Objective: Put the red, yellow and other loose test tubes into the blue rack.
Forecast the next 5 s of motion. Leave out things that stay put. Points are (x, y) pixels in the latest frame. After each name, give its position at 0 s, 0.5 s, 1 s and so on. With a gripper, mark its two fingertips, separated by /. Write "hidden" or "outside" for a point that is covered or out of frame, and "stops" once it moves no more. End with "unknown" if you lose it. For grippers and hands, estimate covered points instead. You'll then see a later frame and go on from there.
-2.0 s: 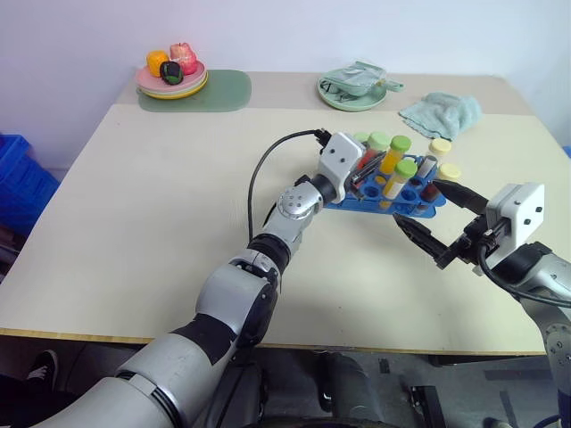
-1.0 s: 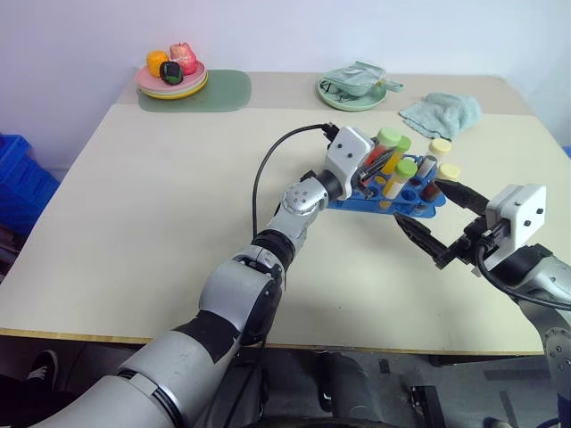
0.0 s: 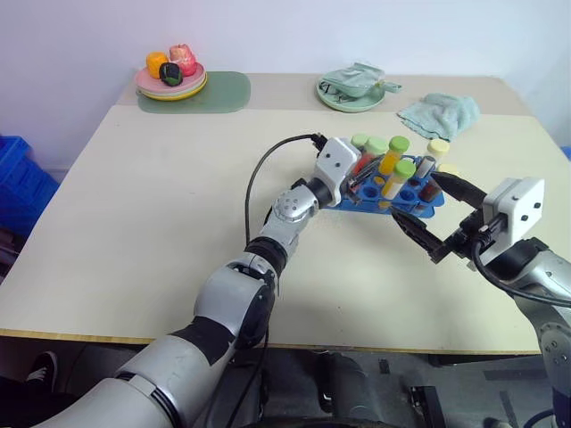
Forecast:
red test tube with green cap: (365, 165) (343, 165) (298, 167) (273, 192) (247, 217) (239, 226) (244, 223) (248, 224) stops
left gripper: (384, 155)/(368, 148) (361, 156)/(346, 146) (315, 162)/(301, 149) (291, 189)/(281, 176) (267, 215)/(261, 204) (256, 223)/(251, 214) (252, 217)/(248, 210) (246, 222)/(244, 216) (251, 224)/(252, 216) (259, 228)/(259, 219) (259, 233)/(258, 222)
right gripper: (389, 207)/(429, 173) (385, 203)/(425, 170) (377, 202)/(415, 167) (369, 228)/(400, 189) (360, 253)/(384, 211) (353, 261)/(374, 216) (345, 249)/(369, 206) (339, 240)/(365, 199) stops

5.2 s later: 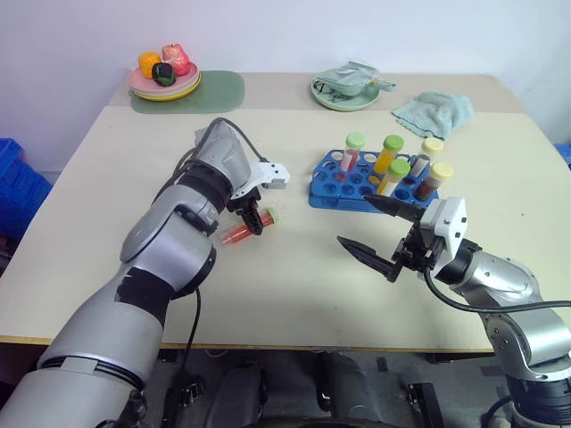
red test tube with green cap: (249, 226) (259, 213) (273, 196) (287, 180) (302, 121) (327, 118) (366, 144) (369, 159) (369, 167) (366, 166) (364, 166)
left gripper: (259, 235)/(258, 223) (269, 219)/(267, 208) (283, 202)/(279, 191) (297, 185)/(291, 174) (314, 119)/(300, 112) (340, 114)/(323, 110) (379, 144)/(363, 135) (381, 162)/(368, 149) (379, 169)/(367, 155) (376, 170)/(363, 155) (375, 170)/(360, 156)
right gripper: (336, 236)/(363, 196) (338, 238)/(364, 198) (339, 238)/(365, 199) (340, 239)/(367, 200) (345, 233)/(373, 194) (351, 227)/(381, 191) (361, 222)/(395, 189) (370, 220)/(405, 187) (374, 221)/(409, 186) (380, 221)/(414, 187) (393, 216)/(430, 185)

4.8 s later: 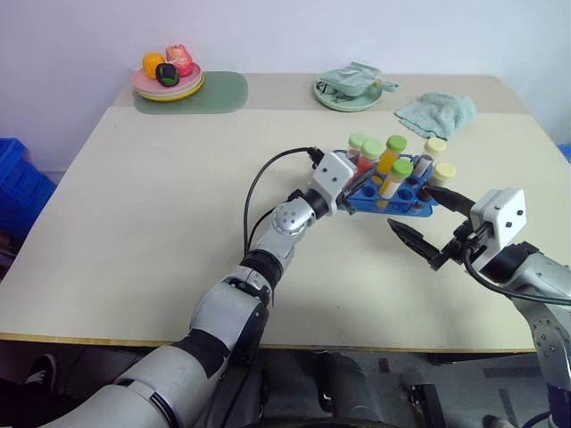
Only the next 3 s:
red test tube with green cap: (364, 166) (363, 167) (361, 168) (358, 169) (356, 171) (354, 174) (354, 176)
left gripper: (376, 169)/(360, 155) (375, 171)/(360, 157) (374, 171)/(357, 157) (372, 171)/(354, 157) (339, 175)/(320, 156) (307, 179)/(285, 154) (253, 193)/(236, 165)
right gripper: (387, 218)/(423, 187) (402, 212)/(441, 181) (402, 209)/(441, 178) (401, 204)/(441, 174) (401, 204)/(439, 172) (400, 203)/(437, 171) (398, 207)/(430, 173)

